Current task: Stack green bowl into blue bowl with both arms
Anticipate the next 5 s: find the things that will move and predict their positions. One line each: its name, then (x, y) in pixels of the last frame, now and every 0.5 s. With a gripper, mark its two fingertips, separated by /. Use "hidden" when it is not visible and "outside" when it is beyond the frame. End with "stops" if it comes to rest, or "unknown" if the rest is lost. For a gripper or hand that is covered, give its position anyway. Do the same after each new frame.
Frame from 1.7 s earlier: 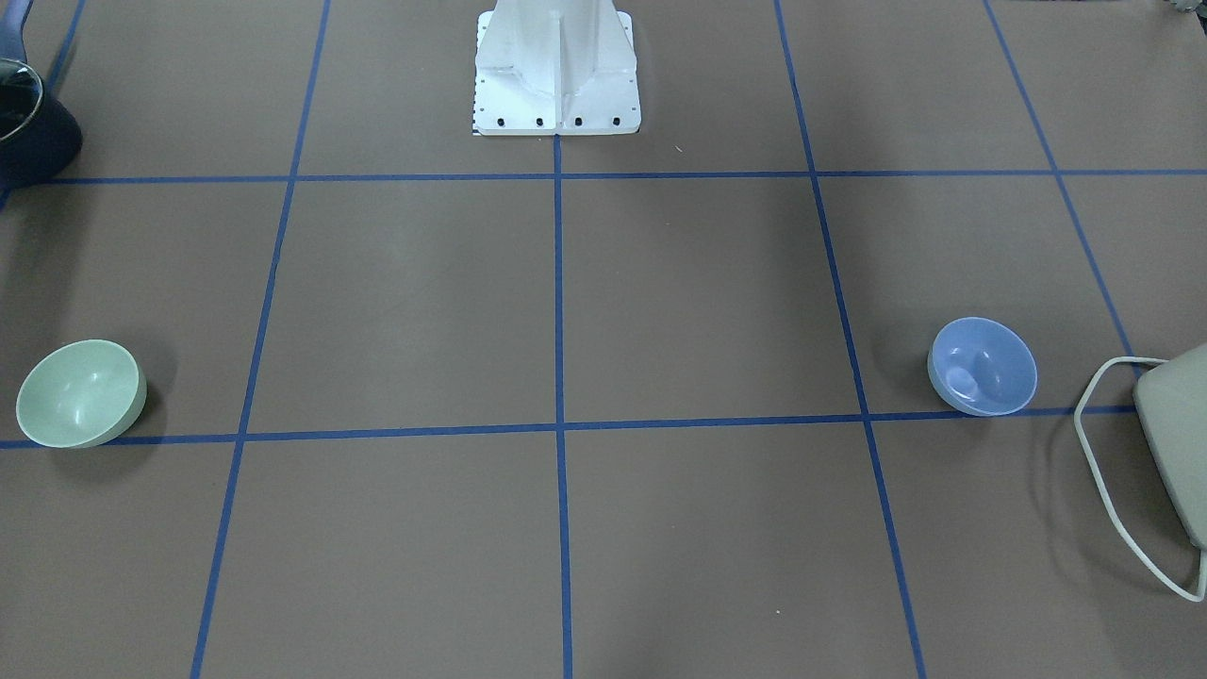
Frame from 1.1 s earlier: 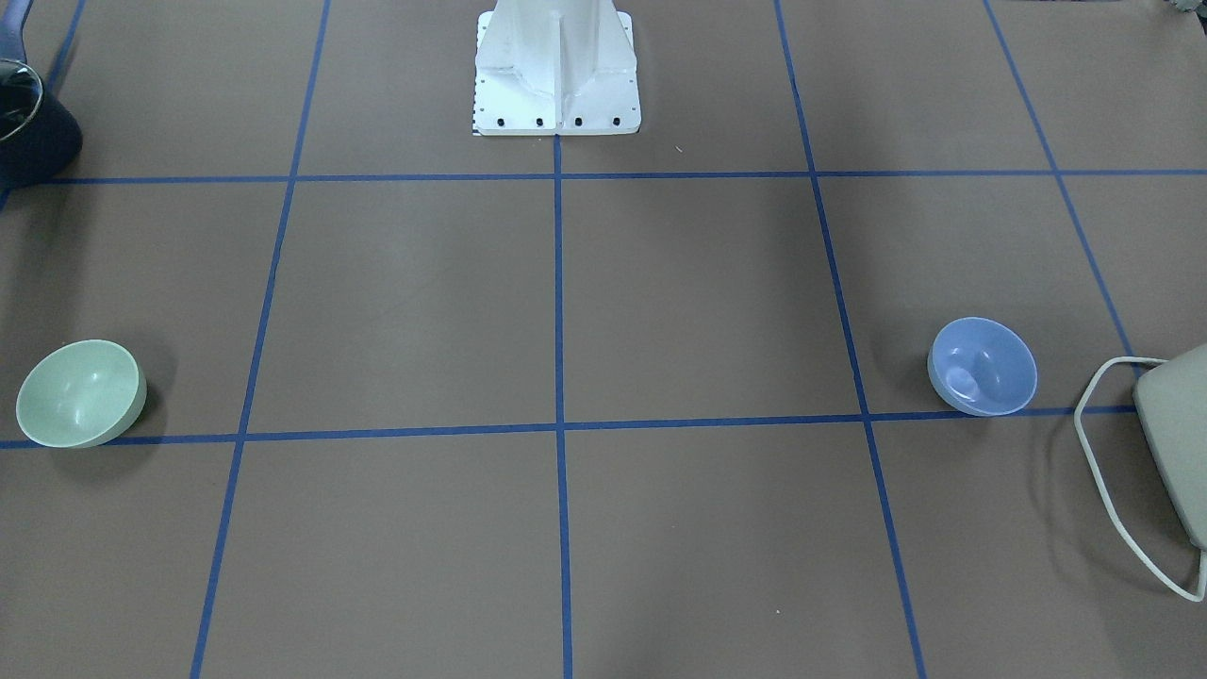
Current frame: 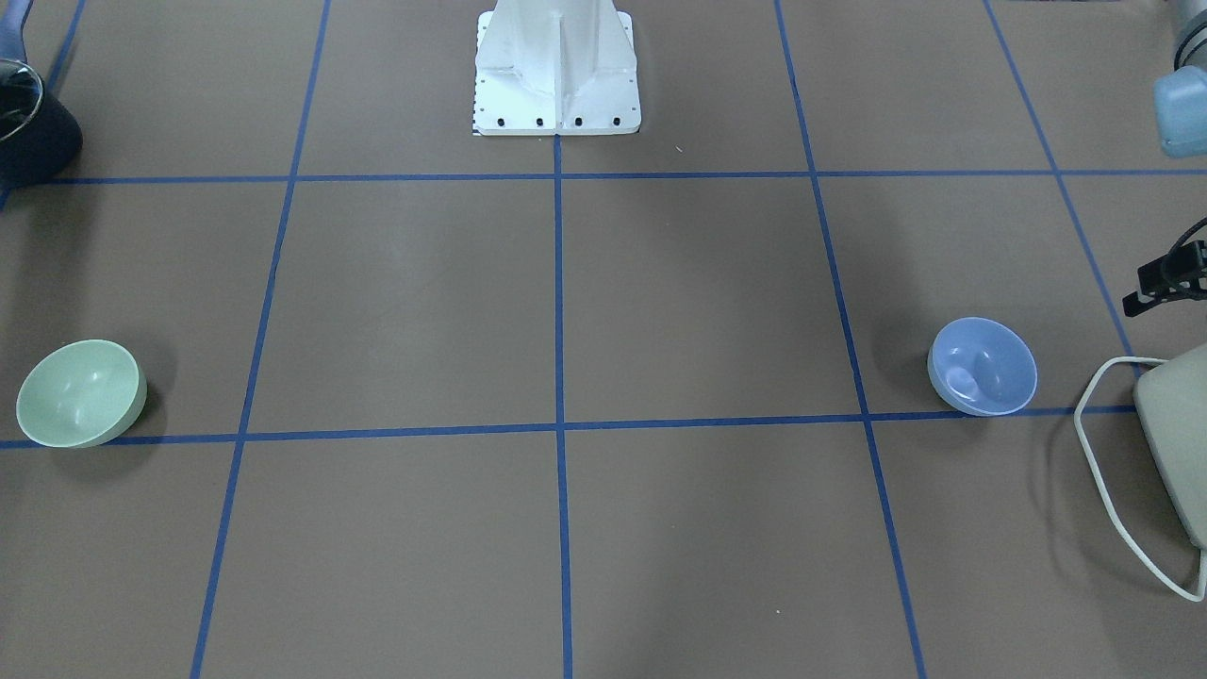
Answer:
blue bowl: (983, 366) (983, 366) (983, 366) (983, 366) (983, 366) (972, 363) (948, 357) (925, 351) (865, 334) (735, 295) (644, 275)
robot's left gripper: outside/(1132, 308) (1138, 377)/(1068, 362) (1094, 390)/(1027, 375) (1077, 392)/(1013, 377) (1064, 391)/(1011, 379) (1039, 390)/(1009, 383) (1021, 387)/(1018, 387) (997, 389)/(994, 388) (921, 329)/(919, 329) (745, 273)/(742, 273) (697, 262)/(694, 263)
robot's right gripper: outside outside outside outside outside outside outside outside outside (26, 426)/outside (36, 434)/outside

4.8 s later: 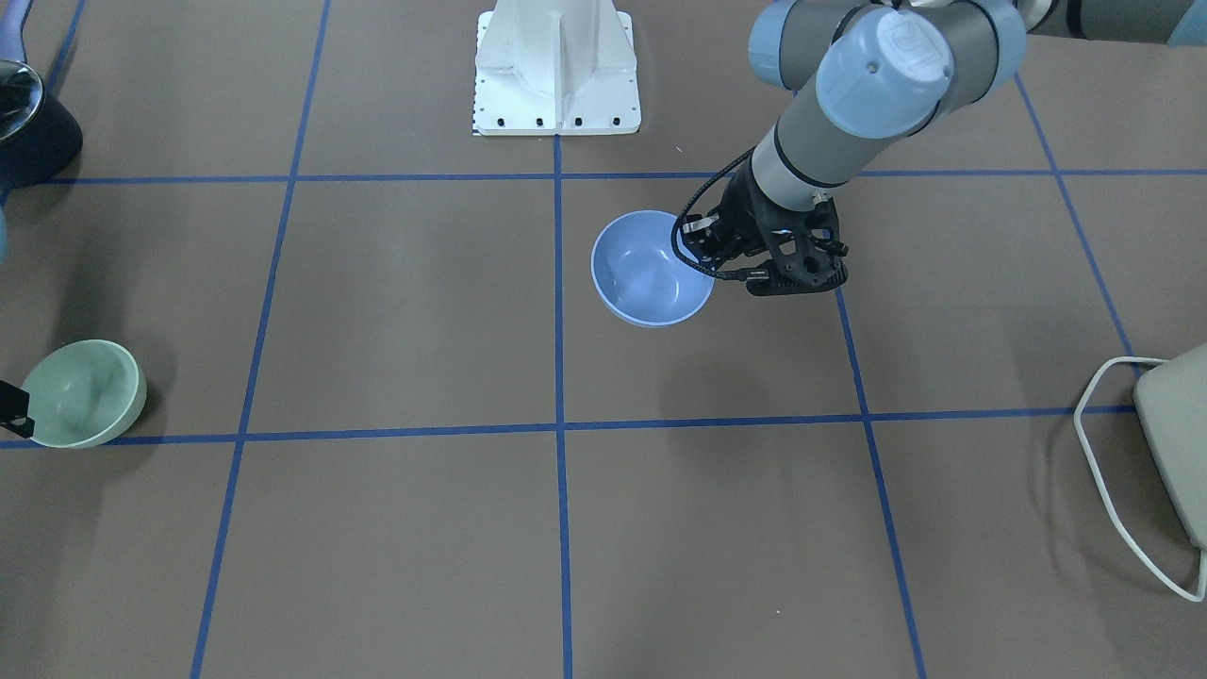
blue bowl: (653, 270) (630, 286) (607, 302) (588, 317) (582, 332) (572, 321) (561, 310) stops
green bowl: (81, 394) (81, 394) (81, 394) (84, 394) (104, 390) (113, 383) (122, 375) (129, 372) (134, 370) (142, 369) (149, 368)
robot's left gripper: (708, 264)/(705, 264) (678, 267)/(675, 267) (653, 293)/(650, 293) (640, 307)/(638, 307) (633, 321)/(631, 322) (627, 318)/(624, 318) (609, 301)/(607, 302) (606, 294)/(603, 295) (608, 294)/(605, 294) (617, 291)/(600, 293) (642, 274)/(594, 275)
robot's right gripper: (34, 434)/outside (44, 430)/outside (78, 412)/(3, 432) (87, 395)/(16, 415) (77, 391)/(49, 399) (63, 388)/(59, 389) (75, 386)/(72, 387) (84, 380)/(80, 380) (87, 379)/(83, 380) stops

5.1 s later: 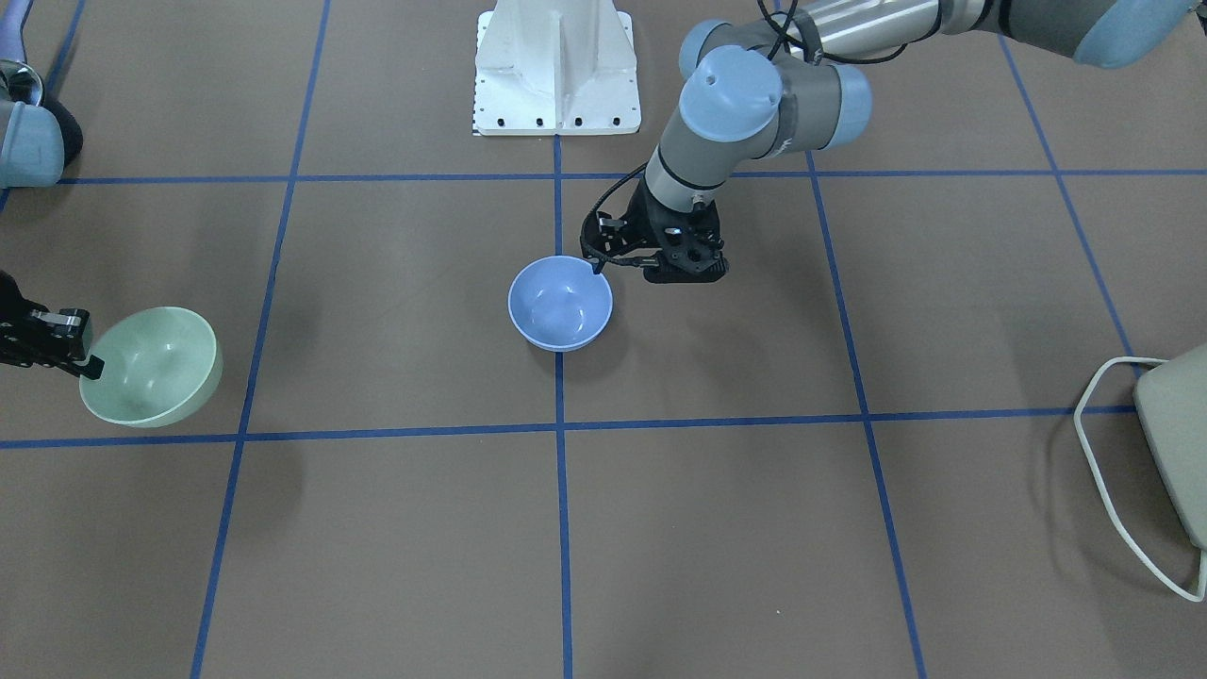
green bowl: (151, 368) (310, 331) (448, 295) (514, 267) (537, 264) (548, 269) (556, 288) (559, 295) stops
robot's left gripper: (658, 269)/(598, 269) (787, 285)/(720, 276) (956, 303)/(887, 287) (1069, 307)/(998, 287) (1104, 305)/(1032, 285) (1109, 301)/(1037, 281) stops
robot's right gripper: (104, 376)/(101, 376) (270, 337)/(266, 337) (408, 296)/(405, 296) (473, 267)/(470, 267) (507, 257)/(504, 257) (510, 270)/(507, 270) (515, 290)/(512, 290) (518, 297)/(515, 297) (520, 300)/(515, 300) (535, 302)/(497, 301) (517, 307)/(453, 306)

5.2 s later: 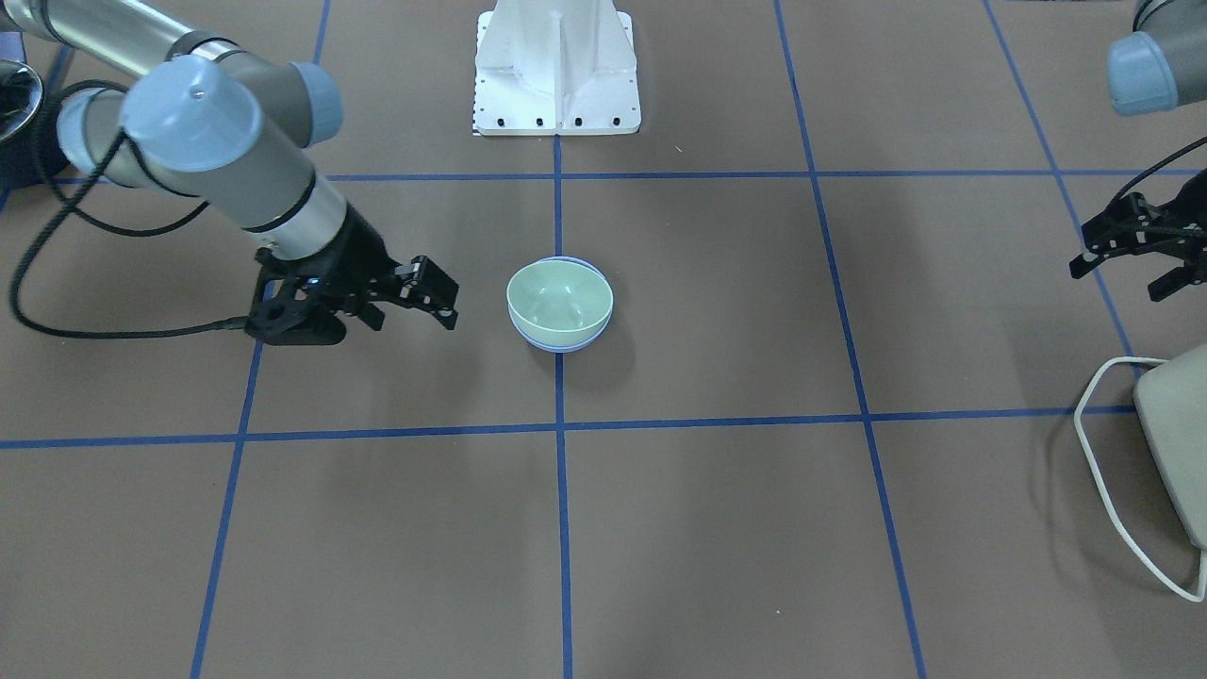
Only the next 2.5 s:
robot's left gripper: (1149, 295)/(1075, 273) outside/(1139, 263) outside/(1186, 256) outside stops
robot's right gripper: (454, 329)/(386, 330) (239, 383)/(163, 396) outside outside outside outside

